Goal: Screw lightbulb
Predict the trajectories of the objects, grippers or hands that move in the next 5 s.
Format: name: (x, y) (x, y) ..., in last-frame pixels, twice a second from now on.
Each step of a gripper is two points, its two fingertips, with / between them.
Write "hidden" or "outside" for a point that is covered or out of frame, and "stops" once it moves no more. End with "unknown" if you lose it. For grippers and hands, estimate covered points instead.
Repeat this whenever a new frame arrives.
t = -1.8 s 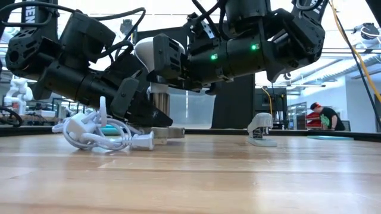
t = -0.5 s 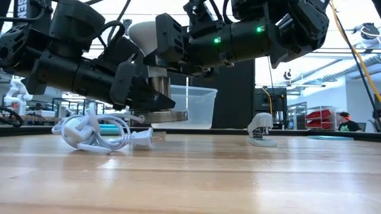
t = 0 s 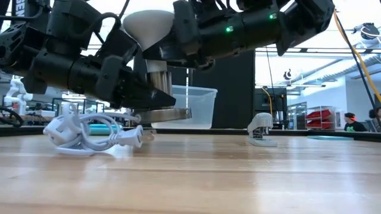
white light bulb: (152, 34) (149, 23) (154, 23) (156, 20) (157, 23) (161, 29) (162, 36) (163, 39) (162, 40) (160, 40) (159, 37)
metal lamp base with white cord: (161, 102) (161, 96) (159, 96) (160, 94) (161, 95) (164, 97) (165, 99) stops
robot's left gripper: (174, 103)/(175, 102) (176, 97)/(172, 95) (175, 98)/(170, 95) (176, 97)/(171, 94) (176, 98)/(172, 95) (178, 100)/(176, 96) (178, 101)/(180, 99) stops
robot's right gripper: (146, 59)/(154, 63) (144, 49)/(146, 56) (148, 48)/(147, 58) (171, 29)/(167, 43) (208, 36)/(212, 38) (238, 46)/(245, 52) (195, 49)/(211, 55) (159, 55)/(184, 62) (149, 65)/(169, 70) (150, 66)/(162, 69) (161, 64)/(170, 70)

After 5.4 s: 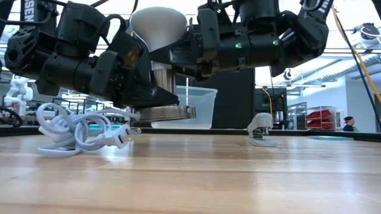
white light bulb: (160, 32) (165, 31) (168, 31) (166, 35) (166, 38) (164, 40) (159, 43) (157, 42) (159, 39) (160, 36) (162, 35)
robot's right gripper: (150, 60)/(154, 65) (151, 41)/(152, 57) (176, 36)/(175, 54) (197, 57)/(210, 61) (164, 60)/(187, 67) (150, 62)/(170, 67) (146, 64)/(159, 67) (143, 69)/(154, 71) (143, 60)/(145, 66) (149, 46)/(146, 60) (152, 53)/(153, 66)

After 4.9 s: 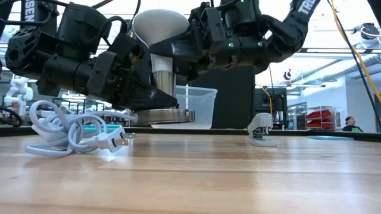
white light bulb: (161, 34) (164, 36) (163, 37) (162, 40) (162, 42) (161, 41) (158, 40) (153, 40) (165, 29) (161, 25) (161, 27)
robot's left gripper: (179, 106)/(176, 103) (179, 107)/(177, 104) (179, 107)/(177, 104) (178, 107)/(179, 104) (178, 107)/(179, 104) (178, 107)/(179, 105) (178, 107)/(179, 105) (175, 111)/(175, 110) (178, 107)/(176, 104) (178, 102)/(170, 97) (175, 108)/(167, 104)
robot's right gripper: (150, 53)/(150, 66) (164, 54)/(170, 61) (184, 58)/(197, 60) (182, 49)/(202, 59) (156, 65)/(180, 70) (144, 69)/(163, 74) (147, 71)/(159, 72) (137, 73)/(149, 74) (148, 61)/(153, 66) (143, 42)/(142, 51) (142, 42)/(142, 57)

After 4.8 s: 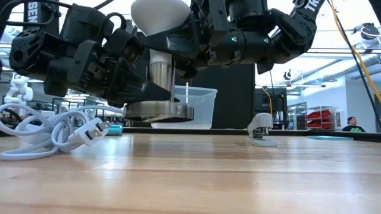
white light bulb: (161, 25) (162, 29) (164, 33) (166, 39) (165, 45) (163, 48) (163, 48) (160, 44) (155, 39) (152, 34) (155, 31)
metal lamp base with white cord: (161, 97) (161, 102) (162, 105) (164, 106) (165, 107) (165, 106) (165, 106) (164, 107) (162, 107) (158, 107) (156, 107)
robot's left gripper: (177, 104)/(168, 99) (177, 109)/(170, 105) (178, 110)/(172, 106) (178, 110)/(177, 108) (178, 110)/(179, 108) (176, 110)/(179, 108) (176, 110)/(179, 108) (177, 109)/(180, 107) (178, 111)/(177, 109) (177, 110)/(172, 107) (174, 113)/(166, 109)
robot's right gripper: (142, 43)/(143, 54) (145, 45)/(146, 61) (157, 57)/(161, 67) (176, 57)/(185, 62) (170, 57)/(191, 65) (156, 67)/(178, 73) (150, 60)/(172, 66) (149, 62)/(163, 66) (141, 63)/(155, 66) (137, 55)/(144, 61) (139, 52)/(138, 64)

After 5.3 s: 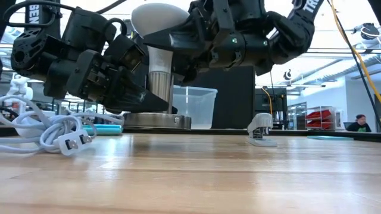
white light bulb: (161, 31) (163, 39) (165, 46) (166, 51) (164, 52) (163, 51) (157, 48) (155, 38) (155, 24) (156, 28) (161, 37)
metal lamp base with white cord: (159, 106) (160, 110) (162, 112) (165, 111) (164, 111) (164, 110) (163, 110) (159, 109) (149, 104) (149, 108) (155, 113)
robot's left gripper: (176, 113)/(169, 109) (176, 116)/(170, 113) (177, 117)/(176, 115) (176, 115)/(178, 113) (175, 115)/(178, 113) (175, 115)/(179, 113) (177, 115)/(178, 113) (177, 115)/(171, 113) (167, 111)/(152, 105) (167, 116)/(154, 111) (172, 122)/(163, 119)
robot's right gripper: (143, 42)/(141, 60) (165, 50)/(167, 61) (194, 50)/(203, 55) (186, 64)/(205, 68) (161, 76)/(183, 84) (150, 65)/(171, 71) (144, 67)/(157, 70) (142, 62)/(150, 67) (138, 39)/(135, 52) (141, 29)/(136, 53) (171, 56)/(173, 67)

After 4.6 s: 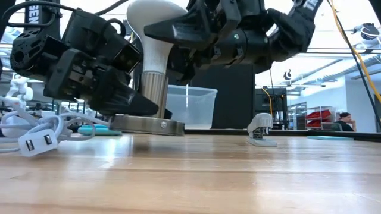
white light bulb: (157, 30) (163, 39) (166, 47) (167, 51) (165, 51) (158, 49) (148, 35) (145, 26) (147, 25) (150, 26) (155, 29)
metal lamp base with white cord: (150, 109) (156, 113) (161, 115) (164, 114) (164, 112) (163, 112) (156, 110) stops
robot's left gripper: (169, 117)/(157, 112) (172, 122)/(164, 119) (176, 120)/(174, 118) (176, 118)/(177, 117) (176, 116)/(178, 115) (177, 117)/(177, 114) (175, 118)/(170, 115) (171, 114)/(160, 109) (173, 114)/(163, 110) stops
robot's right gripper: (143, 32)/(138, 56) (180, 54)/(183, 64) (195, 64)/(206, 69) (168, 72)/(189, 81) (154, 71)/(176, 76) (144, 71)/(156, 74) (134, 70)/(145, 72) (121, 56)/(124, 63) (124, 54)/(125, 65) (135, 46)/(136, 59) (158, 44)/(157, 56)

